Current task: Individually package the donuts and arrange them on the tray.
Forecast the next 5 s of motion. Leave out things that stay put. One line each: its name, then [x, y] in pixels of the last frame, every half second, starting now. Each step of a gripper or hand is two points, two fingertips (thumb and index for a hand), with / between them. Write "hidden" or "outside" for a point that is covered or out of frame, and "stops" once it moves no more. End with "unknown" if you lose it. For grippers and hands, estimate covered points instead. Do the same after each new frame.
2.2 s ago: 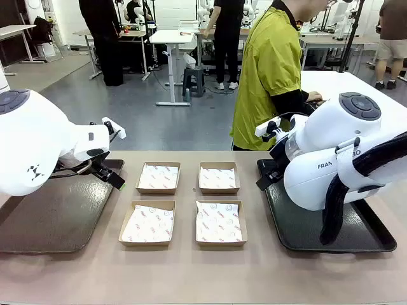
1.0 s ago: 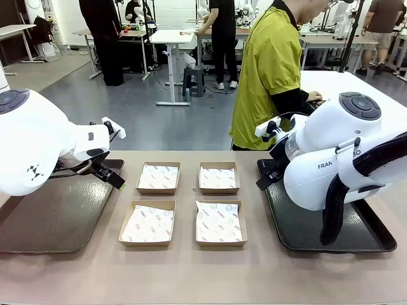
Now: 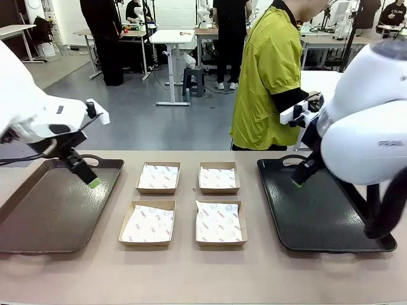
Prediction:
small black serving tray: hidden hidden [326, 102] [308, 105] [277, 108] [231, 110] [199, 114] [194, 122] [190, 125] [186, 127] [187, 124]
chocolate sprinkle donut: hidden hidden [312, 94] [300, 94] [279, 98] [240, 101] [215, 104] [212, 111] [207, 114] [202, 115] [202, 111]
dark donut with purple and white sprinkles: hidden hidden hidden [289, 100] [256, 100] [213, 99] [186, 101] [181, 108] [175, 111] [169, 114] [170, 111]
yellow frosted donut: hidden hidden [337, 104] [310, 107] [269, 109] [216, 110] [182, 112] [174, 120] [170, 125] [165, 128] [167, 124]
red frosted donut: hidden hidden [336, 96] [322, 100] [293, 107] [246, 111] [213, 115] [209, 124] [207, 127] [203, 129] [203, 125]
hand on the left: outside outside [319, 111]/[319, 118] [284, 105]/[284, 112] [243, 100]/[240, 109] [195, 98]/[191, 105] [165, 101]/[160, 106] [157, 108]/[152, 112] [150, 112]/[145, 117] [144, 116]/[139, 121] [146, 113]/[141, 118]
hand on the right: [314, 98]/[319, 97] outside [310, 89]/[317, 88] [310, 91]/[316, 90] [298, 97]/[304, 98] [262, 103]/[268, 106] [239, 108]/[244, 112] [239, 116]/[244, 120] [235, 118]/[240, 123] [230, 119]/[235, 123] [230, 115]/[236, 119]
robot's left gripper: [94, 186]/[77, 166] [76, 192]/[61, 170] [84, 177]/[70, 172] [61, 144]/[61, 168] [23, 144]/[25, 174] [10, 141]/[14, 171] [13, 142]/[16, 173] stops
robot's right gripper: [322, 166]/[299, 184] [334, 165]/[311, 185] [323, 181]/[300, 185] [329, 186]/[317, 167] [358, 188]/[348, 165] [362, 186]/[354, 162] [363, 187]/[355, 163] [363, 187]/[355, 163] [363, 187]/[355, 163] [363, 187]/[355, 163] [329, 154]/[312, 132]

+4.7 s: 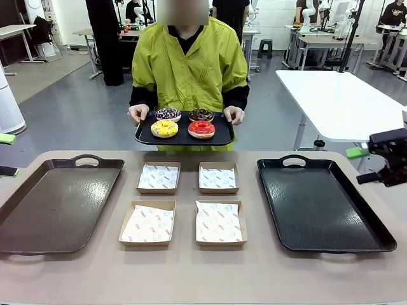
small black serving tray: [184, 128] [188, 121] [191, 116] stops
chocolate sprinkle donut: [201, 116] [203, 109] [207, 105] stops
dark donut with purple and white sprinkles: [168, 115] [172, 109] [176, 104] [177, 103] [177, 103] [176, 105] [176, 106] [175, 106] [175, 106] [175, 105] [175, 102]
yellow frosted donut: [164, 129] [169, 121] [172, 116] stops
red frosted donut: [202, 130] [205, 121] [207, 117] stops
paper-lined cardboard box: [219, 178] [219, 178] [219, 178] [219, 178] [219, 178] [219, 178] [219, 178] [218, 178] [216, 175] [213, 165] [210, 145]
hand on the left: [143, 118]/[138, 123] [148, 111]/[142, 115] [153, 106]/[148, 111] [154, 106]/[149, 111] [154, 107]/[149, 111] [154, 108]/[149, 112] [154, 109]/[148, 112] [153, 109]/[147, 112] [153, 108]/[147, 112] [152, 105]/[146, 110] [150, 99]/[142, 106]
hand on the right: [229, 119]/[234, 124] [231, 112]/[237, 116] [233, 109]/[238, 113] [233, 108]/[238, 112] [233, 107]/[238, 112] outside outside outside outside outside outside
robot's right gripper: [358, 181]/[347, 157] [307, 144]/[285, 126] [273, 158]/[245, 153] [269, 164]/[242, 160] [269, 163]/[242, 159] [251, 168]/[226, 167] [235, 172]/[233, 172] [240, 174]/[232, 173] [236, 173]/[236, 173] [235, 153]/[235, 153] [232, 125]/[232, 125]

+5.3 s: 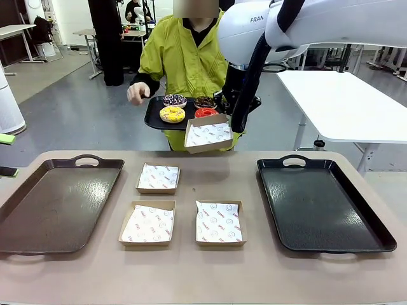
small black serving tray: [191, 114] [190, 119] [190, 120] [191, 122] [192, 124] [191, 124] [185, 123] [181, 125] [181, 126] [186, 123] [191, 119]
chocolate sprinkle donut: [205, 103] [204, 106] [200, 98] [200, 103] [203, 122] [205, 134] [220, 134] [266, 140] [300, 155] [297, 166] [296, 167]
dark donut with purple and white sprinkles: [174, 101] [174, 108] [174, 109] [175, 111] [175, 112] [173, 113] [170, 112] [165, 114] [164, 114] [169, 111] [175, 108]
yellow frosted donut: [172, 114] [171, 120] [171, 122] [172, 123] [172, 124] [171, 125] [167, 124] [161, 126] [162, 127] [166, 123] [172, 119]
red frosted donut: [207, 116] [205, 119] [205, 120] [205, 121] [205, 123] [204, 123] [201, 123] [196, 125] [197, 126] [201, 123] [206, 120]
paper-lined cardboard box: [209, 133] [208, 133] [208, 133] [208, 133] [208, 134] [208, 135] [224, 134] [273, 139] [308, 155] [304, 166] [303, 167]
hand on the left: [148, 95]/[140, 104] [191, 100]/[205, 98] [192, 100]/[210, 97] [189, 105]/[206, 102] [190, 121]/[205, 116] [176, 122]/[180, 122] [148, 113]/[139, 120] [142, 117]/[137, 120] [142, 117]/[136, 120] [146, 113]/[141, 117] [153, 109]/[147, 113]
hand on the right: outside outside outside outside outside outside outside [221, 118]/[227, 120] [221, 119]/[227, 122] [225, 117]/[231, 120] [230, 114]/[236, 117]
robot's left gripper: [12, 143]/[15, 173] [12, 143]/[15, 173] [12, 143]/[15, 173] [12, 143]/[15, 173] [12, 143]/[15, 173] [12, 143]/[15, 173] [15, 144]/[16, 174] [42, 143]/[23, 168] [88, 164]/[56, 176] [110, 184]/[77, 187] [130, 193]/[99, 195]
robot's right gripper: [232, 126]/[232, 126] [231, 125]/[231, 125] [231, 125]/[231, 125] [231, 125]/[231, 125] [231, 125]/[231, 125] [231, 125]/[231, 125] [237, 125]/[237, 125] [305, 128]/[305, 128] [332, 145]/[332, 145] [324, 159]/[324, 159] [324, 159]/[323, 158]

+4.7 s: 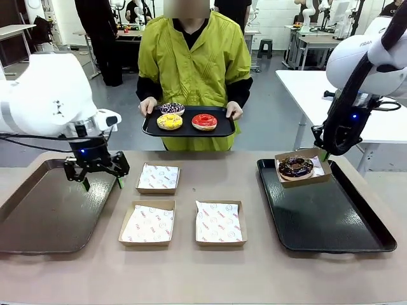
small black serving tray: [189, 121] [192, 118] [193, 116] [194, 116] stops
chocolate sprinkle donut: [296, 168] [296, 166] [296, 166] [291, 169] [290, 172] [287, 175] [284, 176] [281, 177] stops
dark donut with purple and white sprinkles: [172, 110] [176, 106] [177, 104] [178, 104] stops
yellow frosted donut: [169, 121] [174, 117] [175, 116] [176, 115] [176, 115] stops
red frosted donut: [204, 122] [208, 118] [209, 116] [209, 116] [210, 116] [211, 118] stops
paper-lined cardboard box: [303, 168] [303, 166] [303, 166] [298, 168] [296, 171] [293, 175] [289, 176] [286, 176] stops
hand on the left: [149, 112]/[144, 116] [155, 107]/[149, 111] [156, 106]/[151, 110] stops
hand on the right: [228, 116]/[234, 119] [231, 112]/[237, 116] [233, 111]/[238, 116] [233, 109]/[238, 114] [235, 110]/[240, 115] stops
robot's left gripper: [119, 187]/[86, 190] [132, 194]/[101, 196] [130, 193]/[99, 195] [132, 174]/[104, 176] [141, 175]/[115, 175] [147, 176]/[122, 175] [149, 177]/[125, 177] [144, 181]/[131, 180] [146, 178]/[132, 178] [141, 177]/[139, 177] [139, 174]/[139, 174]
robot's right gripper: [323, 160]/[323, 160] [324, 158]/[323, 158] [323, 158]/[323, 158] [317, 161]/[317, 161] [315, 164]/[315, 164] [311, 167]/[311, 167] [308, 167]/[308, 167] [306, 165]/[299, 164] [309, 166]/[294, 163] [315, 165]/[290, 161] [316, 165]/[290, 160]

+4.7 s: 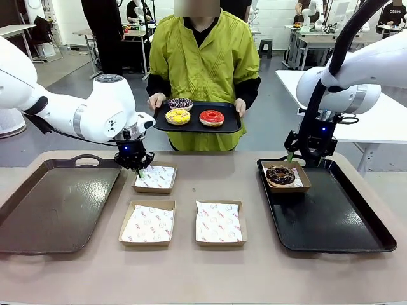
dark donut with purple and white sprinkles: [181, 105] [181, 105] [181, 105] [181, 105] [181, 105] [178, 102] [167, 95] [163, 127] [158, 134] [153, 140] [125, 144]
paper-lined cardboard box: [155, 177] [157, 166] [156, 154] [151, 141] [151, 141] [151, 142] [151, 142] [151, 142] [150, 143] [150, 143] [121, 144]
hand on the left: [158, 106]/[153, 110] [159, 105]/[153, 110] [169, 100]/[163, 108] [192, 93]/[188, 102] [193, 102]/[189, 108] [190, 98]/[186, 105] [179, 91]/[178, 96] [172, 120]/[180, 122] [163, 116]/[166, 119] [154, 112]/[152, 117] [148, 111]/[144, 116]
robot's left gripper: [140, 176]/[139, 176] [139, 172]/[139, 172] [138, 151]/[138, 151] [131, 139]/[131, 139] [132, 140]/[131, 140] [132, 140]/[131, 140] [132, 140]/[131, 140] [132, 140]/[131, 140] [132, 140]/[131, 140] [132, 140]/[131, 140] [111, 137]/[110, 137]
robot's right gripper: [316, 165]/[290, 161] [315, 164]/[290, 159] [334, 147]/[312, 130] [366, 149]/[354, 124] [363, 170]/[355, 144] [362, 169]/[353, 143] [362, 169]/[354, 143] [362, 169]/[354, 143] [362, 169]/[354, 143] [362, 169]/[354, 143] [342, 162]/[326, 141]

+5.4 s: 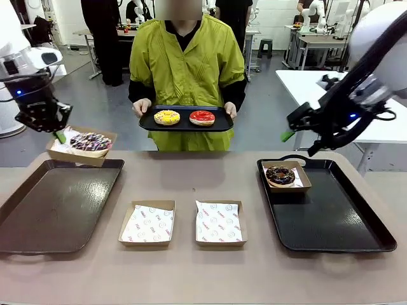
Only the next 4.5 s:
small black serving tray: [186, 118] [186, 118] [190, 117] [194, 117] stops
dark donut with purple and white sprinkles: [90, 145] [81, 156] [82, 156] [82, 158] [82, 164] [86, 167] [89, 167] [95, 168] [99, 173] [99, 175]
yellow frosted donut: [167, 118] [166, 118] [170, 116] [175, 116] stops
red frosted donut: [202, 118] [201, 118] [205, 117] [210, 117] stops
paper-lined cardboard box: [82, 146] [73, 156] [74, 156] [74, 158] [74, 164] [78, 167] [81, 167] [88, 168] [92, 172] [93, 175]
hand on the left: [144, 111]/[141, 116] [144, 111]/[140, 116] [148, 109]/[144, 114] [153, 108]/[149, 113] [156, 108]/[151, 113] stops
hand on the right: [228, 112]/[232, 118] [228, 112]/[231, 118] [232, 111]/[236, 116] [236, 112]/[240, 117] [239, 112]/[242, 118] stops
robot's left gripper: [65, 140]/[65, 140] [54, 150]/[54, 150] [55, 151]/[55, 151] [55, 153]/[55, 153] [56, 160]/[55, 160] [61, 164]/[61, 164] [63, 165]/[63, 165] [71, 164]/[71, 164] [75, 169]/[75, 169] [88, 166]/[65, 168]
robot's right gripper: [311, 154]/[286, 140] [291, 168]/[265, 157] [291, 167]/[265, 157] [285, 171]/[258, 162] [260, 198]/[229, 196] [261, 209]/[230, 209] [263, 209]/[231, 208] [267, 214]/[236, 210] [263, 217]/[234, 213] [259, 218]/[237, 215]

